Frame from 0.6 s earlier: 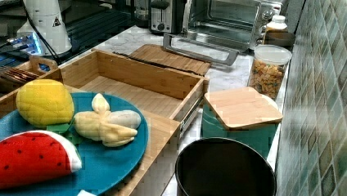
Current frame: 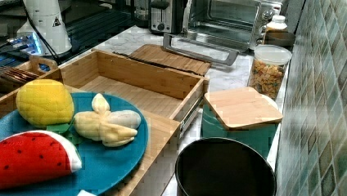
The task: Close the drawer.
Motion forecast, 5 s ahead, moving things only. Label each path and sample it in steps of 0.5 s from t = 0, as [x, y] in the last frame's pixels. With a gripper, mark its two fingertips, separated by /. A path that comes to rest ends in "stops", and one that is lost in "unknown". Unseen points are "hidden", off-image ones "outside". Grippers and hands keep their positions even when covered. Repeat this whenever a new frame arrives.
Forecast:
wooden drawer with black handle: [132, 89] [132, 89] [132, 89] [132, 89] [131, 90] [131, 90] [125, 95] [114, 105] [90, 128] stops
black robot gripper: outside outside outside [173, 45]/[176, 46] [167, 56]/[170, 56] [161, 66]/[164, 67] [154, 73]/[158, 73] [143, 81]/[146, 82] [116, 102]/[120, 103] stops

